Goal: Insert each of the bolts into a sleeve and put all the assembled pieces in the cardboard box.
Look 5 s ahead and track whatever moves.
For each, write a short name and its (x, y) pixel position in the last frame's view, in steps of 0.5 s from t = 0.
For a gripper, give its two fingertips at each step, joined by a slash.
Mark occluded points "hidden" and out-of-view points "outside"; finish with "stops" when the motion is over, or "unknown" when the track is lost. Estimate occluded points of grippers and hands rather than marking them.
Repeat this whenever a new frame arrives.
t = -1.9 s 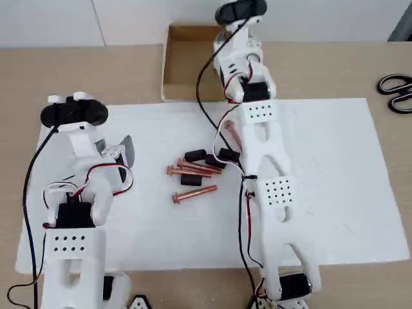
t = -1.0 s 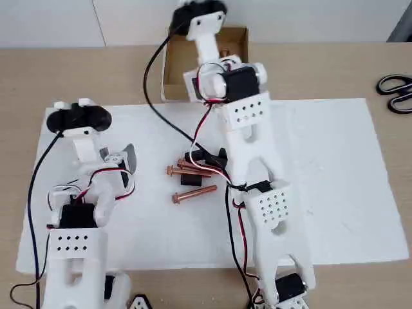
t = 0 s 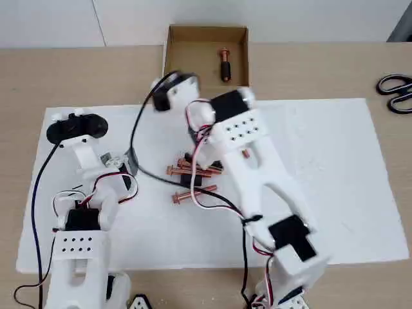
left gripper: (108, 153)/(132, 148) (109, 154)/(132, 149) (109, 155)/(133, 151) (109, 156)/(133, 151) (109, 156)/(133, 151) (110, 156)/(134, 151) (111, 157)/(134, 152) (111, 158)/(135, 154) (113, 160)/(137, 156) (113, 160)/(137, 156) (111, 157)/(134, 151)
right gripper: (195, 153)/(214, 143) (188, 166)/(207, 155) (181, 179)/(201, 167) (177, 188)/(197, 174) (178, 191)/(198, 176) (178, 191)/(198, 177) (178, 192)/(197, 178) (178, 192)/(196, 180) (181, 194)/(196, 182) (183, 192)/(196, 182) (185, 186)/(197, 177)

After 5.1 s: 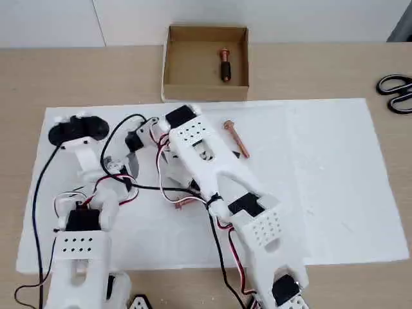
black sleeve: (192, 182) (232, 156) (270, 164) (275, 170) (274, 171) (274, 170) (278, 158) (295, 148) (307, 153) (316, 154) (316, 154)
left gripper: (110, 156)/(133, 151) (110, 156)/(133, 151) (110, 154)/(133, 148) (110, 154)/(133, 148) (110, 154)/(133, 148) (110, 154)/(133, 149) (110, 150)/(133, 146) (125, 137)/(149, 135) (169, 148)/(190, 146) (191, 170)/(210, 164) (188, 185)/(205, 174)
right gripper: (185, 185)/(198, 176) (225, 157)/(238, 151) (260, 163)/(277, 159) (262, 168)/(281, 165) (264, 168)/(281, 166) (266, 167)/(281, 165) (271, 156)/(286, 154) (287, 146)/(303, 144) (299, 151)/(315, 150) (308, 152)/(324, 152) (308, 152)/(324, 152)

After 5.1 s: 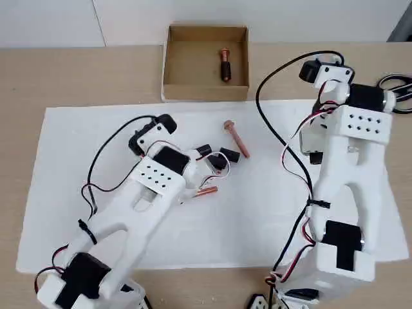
left gripper: (187, 188)/(203, 176) (183, 197)/(196, 183) (182, 204)/(190, 188) (182, 205)/(187, 190) (182, 204)/(184, 192) (183, 203)/(183, 194) (183, 203)/(183, 194) (183, 202)/(183, 193) (181, 201)/(182, 192) (177, 199)/(181, 190) (174, 194)/(181, 187)

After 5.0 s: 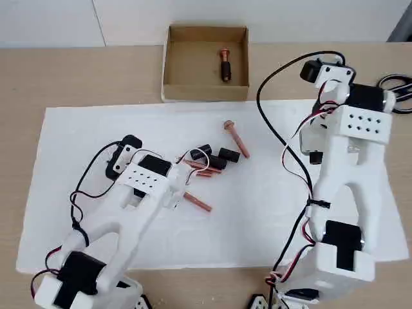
copper bolt: (192, 199) (187, 197) (176, 196) (160, 195) stops
left gripper: (174, 194)/(181, 187) (172, 189)/(180, 183) (166, 185)/(175, 182) (146, 177)/(157, 176) (103, 152)/(118, 150) (121, 154)/(137, 154) (149, 163)/(165, 163) (154, 168)/(169, 169) (158, 173)/(173, 174) (156, 177)/(171, 178) (154, 182)/(168, 182)

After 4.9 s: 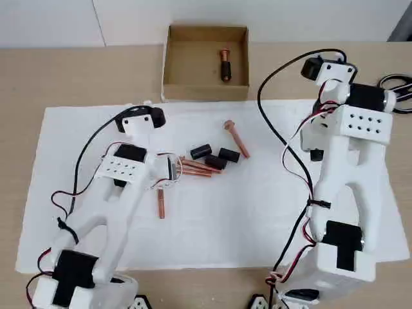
black sleeve: (317, 152) (316, 152) (318, 150) (321, 147) (323, 143) (310, 172) (286, 167) hidden hidden hidden (223, 169)
copper bolt: (160, 195) (160, 195) (158, 186) (156, 176) (153, 164) (159, 153) (162, 144) (177, 134) (187, 123) (189, 113) (194, 110)
left gripper: (154, 180)/(169, 180) (155, 186)/(165, 186) (153, 176)/(163, 176) (151, 167)/(161, 167) (149, 155)/(158, 155) (154, 142)/(164, 142) (158, 130)/(168, 130) (173, 120)/(184, 121) (182, 112)/(193, 113) (184, 103)/(196, 105) (188, 101)/(201, 103)
right gripper: (309, 149)/(324, 149) (308, 149)/(324, 149) (311, 148)/(326, 148) (313, 146)/(328, 146) (312, 145)/(333, 144) (299, 172)/(320, 170) (275, 163)/(296, 161) (249, 158)/(269, 154) (231, 160)/(250, 154) (219, 163)/(238, 157) (211, 166)/(229, 159)

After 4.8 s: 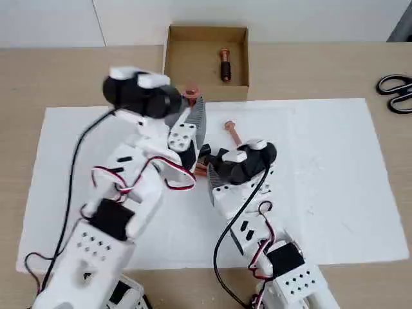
black sleeve: (223, 169) hidden hidden hidden hidden hidden hidden hidden hidden hidden (213, 173)
copper bolt: (191, 108) (198, 114) (204, 120) (208, 127) (210, 136) (209, 142) (209, 150) (209, 157) (207, 160) (209, 166) (210, 169)
left gripper: (185, 98)/(198, 100) (192, 106)/(205, 108) (198, 114)/(211, 115) (202, 122)/(215, 124) (205, 130)/(217, 132) (204, 136)/(216, 138) (203, 144)/(215, 146) (202, 152)/(214, 154) (200, 155)/(213, 158) (202, 155)/(216, 160) (178, 145)/(202, 149)
right gripper: (212, 165)/(230, 158) (209, 167)/(227, 160) (206, 169)/(224, 161) (205, 169)/(223, 162) (205, 169)/(223, 162) (205, 169)/(223, 162) (205, 169)/(223, 162) (205, 170)/(222, 162) stops

